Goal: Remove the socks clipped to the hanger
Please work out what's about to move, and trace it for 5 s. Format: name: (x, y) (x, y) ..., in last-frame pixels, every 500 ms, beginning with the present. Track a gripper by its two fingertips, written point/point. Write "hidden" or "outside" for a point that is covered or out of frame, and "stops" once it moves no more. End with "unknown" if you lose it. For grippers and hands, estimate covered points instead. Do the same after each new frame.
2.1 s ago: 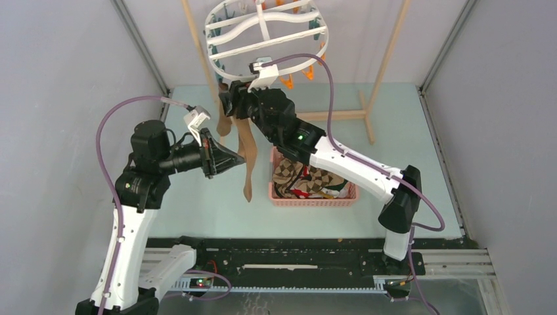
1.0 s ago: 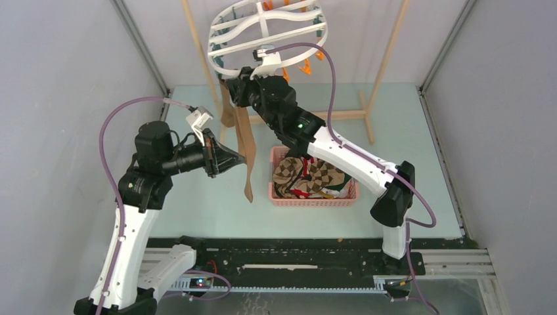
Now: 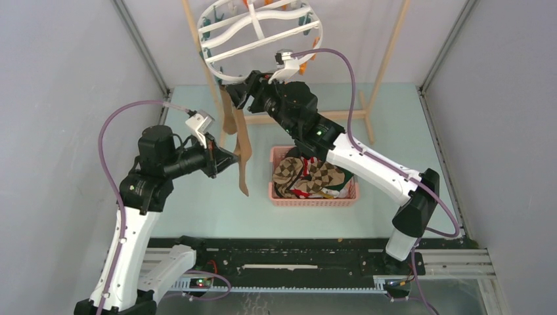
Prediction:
robot's right gripper: (227, 86)/(246, 86) (225, 89)/(246, 87) (217, 87)/(239, 83) (214, 97)/(237, 92) (215, 88)/(233, 84) (218, 82)/(231, 80) (223, 81)/(227, 81) (231, 81)/(234, 81) (228, 81)/(238, 82) (231, 80)/(234, 81) (229, 83)/(240, 85)

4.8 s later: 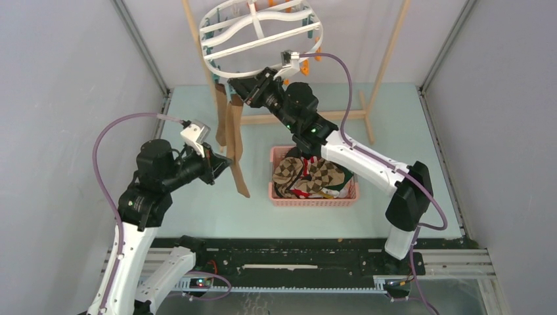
brown sock: (235, 146) (236, 144) (238, 143) (237, 144) (236, 144) (234, 143) (236, 148) (237, 165) (239, 188) (243, 194) (249, 198)
robot's left gripper: (232, 159)/(232, 159) (231, 159)/(231, 159) (231, 159)/(231, 159) (232, 160)/(232, 160) (233, 160)/(233, 160) (233, 160)/(233, 160) (232, 162)/(232, 162) (232, 170)/(232, 170) (232, 176)/(232, 176) (233, 182)/(233, 182) (228, 174)/(241, 194)
robot's right gripper: (231, 80)/(234, 80) (235, 89)/(252, 92) (232, 110)/(252, 110) (224, 85)/(247, 83) (218, 95)/(237, 89) (222, 86)/(228, 84) (223, 84)/(229, 83) (224, 95)/(241, 90) (234, 156)/(247, 136) (237, 199)/(239, 171) (240, 193)/(240, 193)

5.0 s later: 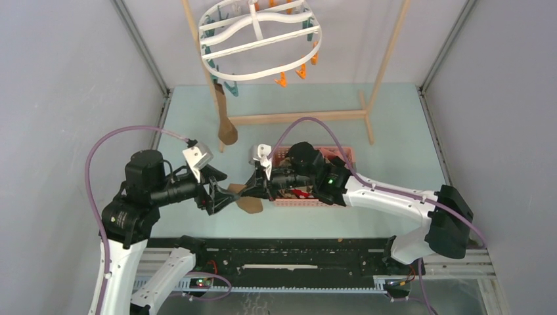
brown sock: (246, 198) (287, 185) (305, 179) (301, 178) stops
brown sock: (225, 117) (223, 109) (222, 109) (219, 105) (219, 108) (218, 107) (218, 108) (215, 106) (213, 113) (216, 132) (228, 138)
robot's left gripper: (229, 176)/(240, 194) (211, 154)/(231, 167) (204, 149)/(224, 154) (195, 145)/(215, 147) (194, 144)/(214, 146) (192, 143)/(212, 144) (177, 143)/(197, 139) (171, 148)/(189, 143) (173, 149)/(191, 146) (180, 148)/(197, 148) (215, 152)/(228, 163)
robot's right gripper: (239, 193)/(239, 193) (293, 169)/(293, 169) (321, 171)/(321, 171) (313, 156)/(337, 153) (302, 174)/(302, 174) (303, 176)/(305, 176) (235, 128)/(252, 117) (204, 114)/(218, 105) (214, 109)/(214, 109) (215, 126)/(215, 126) (230, 142)/(230, 142)

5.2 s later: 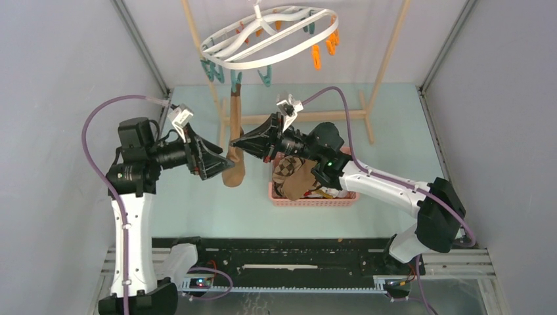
brown sock: (234, 139) (231, 142) (232, 141) (230, 138) (231, 142) (231, 146) stops
robot's left gripper: (223, 150)/(234, 162) (234, 154)/(235, 154) (236, 153)/(236, 153) (236, 157)/(236, 157) (235, 160)/(235, 160) (235, 163)/(235, 163) stops
robot's right gripper: (231, 143)/(231, 143) (231, 142)/(232, 141) (235, 107)/(246, 102) (233, 102)/(250, 98) (225, 93)/(239, 92) (227, 76)/(237, 77) (225, 70)/(231, 70) (227, 69)/(230, 69) (231, 78)/(237, 79) (229, 86)/(244, 86) (225, 75)/(240, 75)

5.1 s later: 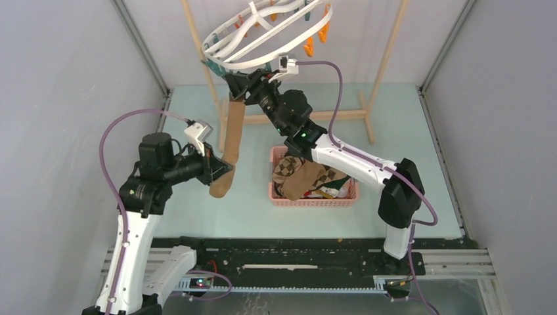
brown sock: (229, 149) (225, 176) (224, 177) (225, 183) (228, 190) (246, 179) (271, 176) (297, 174) (319, 172) stops
robot's left gripper: (232, 166)/(232, 166) (233, 168)/(233, 168) (232, 170)/(232, 170) (234, 176)/(234, 176) (237, 182)/(237, 182) (228, 171)/(243, 190) (214, 162)/(235, 172) (196, 157)/(220, 161) (191, 155)/(215, 157) stops
robot's right gripper: (227, 73)/(240, 73) (234, 73)/(236, 73) (229, 93)/(247, 93) (237, 164)/(248, 155) (234, 169)/(236, 165) (249, 160)/(249, 160) (317, 160)/(317, 160) (324, 171)/(328, 171) (334, 156)/(356, 162) (381, 155)/(405, 166) (386, 157)/(408, 168)

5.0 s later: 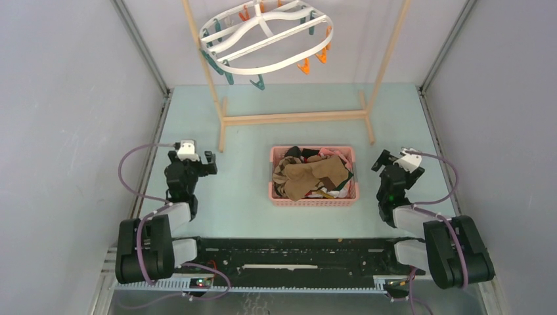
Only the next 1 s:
robot's right gripper: (386, 158)/(408, 169) (379, 149)/(402, 156) (377, 149)/(400, 156)

